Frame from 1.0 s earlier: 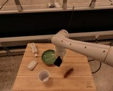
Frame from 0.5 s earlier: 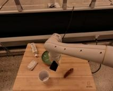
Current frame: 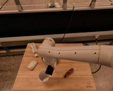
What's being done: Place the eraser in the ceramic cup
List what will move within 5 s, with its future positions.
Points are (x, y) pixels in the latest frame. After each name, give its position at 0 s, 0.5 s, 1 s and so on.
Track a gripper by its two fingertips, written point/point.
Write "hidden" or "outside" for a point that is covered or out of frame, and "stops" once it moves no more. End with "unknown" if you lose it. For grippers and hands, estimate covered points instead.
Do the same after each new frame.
black eraser: (50, 70) (48, 72) (46, 73) (45, 74) (45, 75) stops
robot's right gripper: (52, 67)/(51, 67) (49, 70)/(48, 69) (47, 71)/(47, 71) (46, 71)/(45, 71) (46, 72)/(45, 72) (47, 72)/(44, 72) (47, 72)/(44, 73) (46, 73)/(45, 73) (49, 72)/(42, 74) (51, 72)/(39, 74) (52, 71)/(39, 74)

